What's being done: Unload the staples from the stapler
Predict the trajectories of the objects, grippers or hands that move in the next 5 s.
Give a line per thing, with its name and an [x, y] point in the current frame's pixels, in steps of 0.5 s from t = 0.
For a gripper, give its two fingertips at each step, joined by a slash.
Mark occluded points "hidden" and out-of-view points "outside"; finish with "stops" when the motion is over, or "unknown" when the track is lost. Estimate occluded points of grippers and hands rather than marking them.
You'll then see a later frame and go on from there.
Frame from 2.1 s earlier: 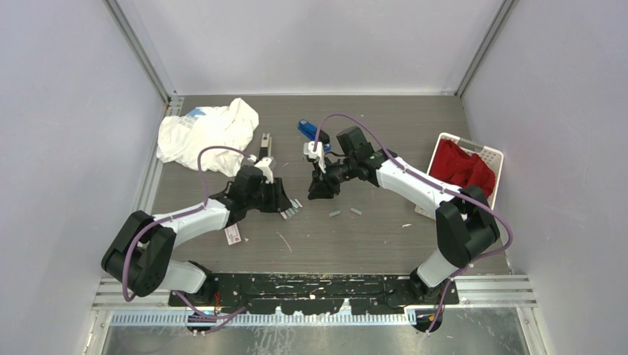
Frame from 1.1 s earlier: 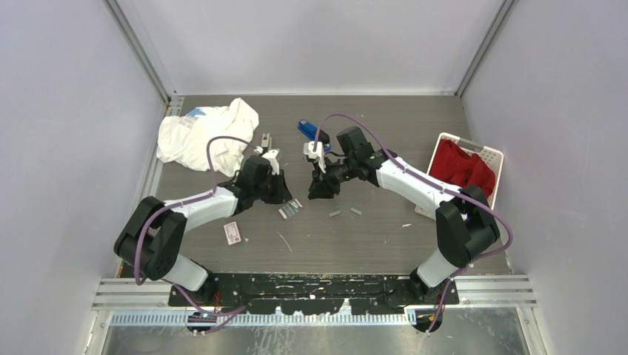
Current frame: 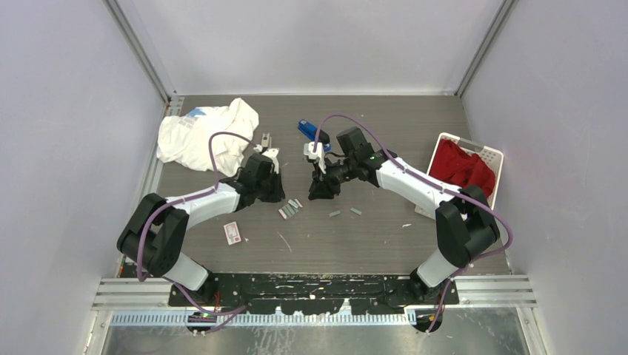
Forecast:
robot's right gripper: [309, 197]/[309, 192] [309, 197]/[309, 192] [309, 197]/[309, 192] [309, 197]/[309, 192] [309, 197]/[309, 192] [309, 197]/[309, 192] [309, 197]/[309, 192] [309, 197]/[309, 192] [307, 200]/[308, 194] [305, 211]/[310, 200] [306, 210]/[309, 206]

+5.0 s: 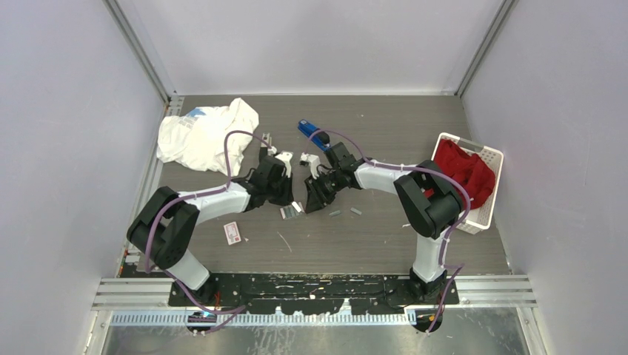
robot's left gripper: [291, 198]/[293, 199] [290, 196]/[292, 197] [290, 196]/[292, 196] [291, 199]/[293, 199] [292, 200]/[294, 201] [293, 199]/[295, 200] [293, 200]/[295, 200] [295, 201]/[296, 201] [295, 201]/[297, 202] [279, 196]/[286, 198] [261, 209]/[271, 210]
robot's right gripper: [307, 211]/[309, 208] [308, 218]/[308, 218] [305, 217]/[305, 217] [304, 217]/[304, 217] [304, 217]/[304, 217] [304, 217]/[304, 217] [304, 217]/[304, 217] [304, 217]/[304, 217] [303, 217]/[305, 216] [305, 211]/[310, 209] [288, 209]/[298, 195]

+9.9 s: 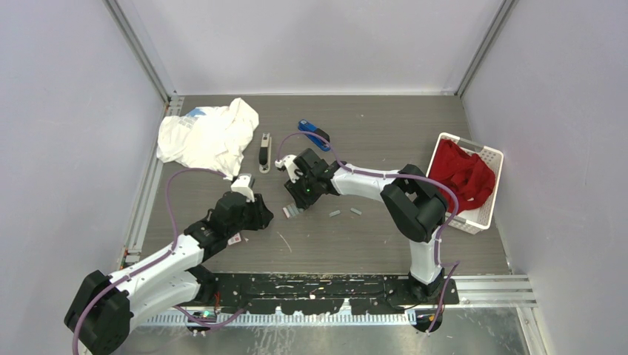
robot's left gripper: [263, 213]/[272, 214] [264, 213]/[272, 214] [264, 213]/[272, 213] [264, 213]/[272, 213] [264, 213]/[273, 213] [282, 210]/[294, 213] [286, 210]/[297, 214] [282, 209]/[294, 214] [281, 210]/[293, 215] [292, 215]/[304, 222] [319, 213]/[327, 227]
robot's right gripper: [299, 206]/[304, 200] [300, 204]/[303, 200] [300, 203]/[305, 198] [301, 202]/[305, 198] [298, 195]/[305, 187] [323, 183]/[326, 170] [340, 214]/[333, 191] [346, 220]/[337, 200] [345, 223]/[336, 204] [344, 214]/[337, 195] [349, 200]/[346, 181]

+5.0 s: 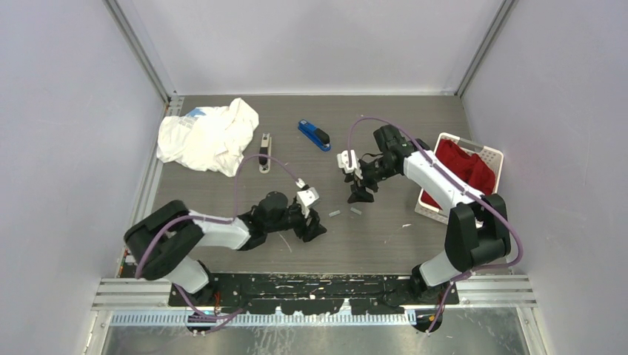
short grey staple strip: [335, 213] [335, 213] [334, 213] [331, 208] [328, 204] [321, 190] [318, 180] [319, 178] [319, 178] [320, 179] [318, 184]
robot's left gripper: [318, 214]/[326, 228] [331, 207]/[336, 216] [333, 211]/[336, 218] [334, 213]/[336, 216] [329, 209]/[331, 211] [311, 191]/[312, 192] [315, 183]/[316, 184] [316, 180]/[317, 181] [317, 181]/[317, 182] [317, 181]/[317, 183] [301, 182]/[304, 191]
robot's right gripper: [348, 201]/[345, 182] [349, 197]/[348, 178] [349, 197]/[347, 178] [349, 197]/[347, 179] [344, 188]/[345, 170] [331, 180]/[333, 167] [326, 178]/[325, 169] [319, 184]/[317, 177] stops

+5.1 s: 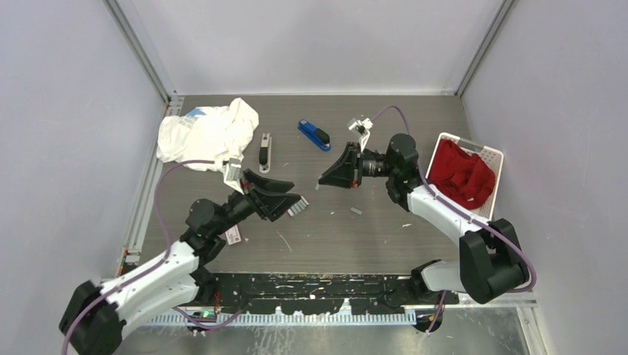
short grey staple strip: [318, 185] hidden hidden hidden hidden hidden hidden hidden [301, 204] stops
robot's left gripper: [294, 184]/[300, 194] [264, 193]/[284, 203] [239, 190]/[266, 203] [227, 192]/[255, 203] stops
robot's right gripper: [319, 179]/[319, 177] [318, 178]/[319, 176] [310, 186]/[312, 183] [309, 188]/[311, 185] [306, 190]/[308, 187] [304, 187]/[307, 184] [297, 199]/[299, 196] stops

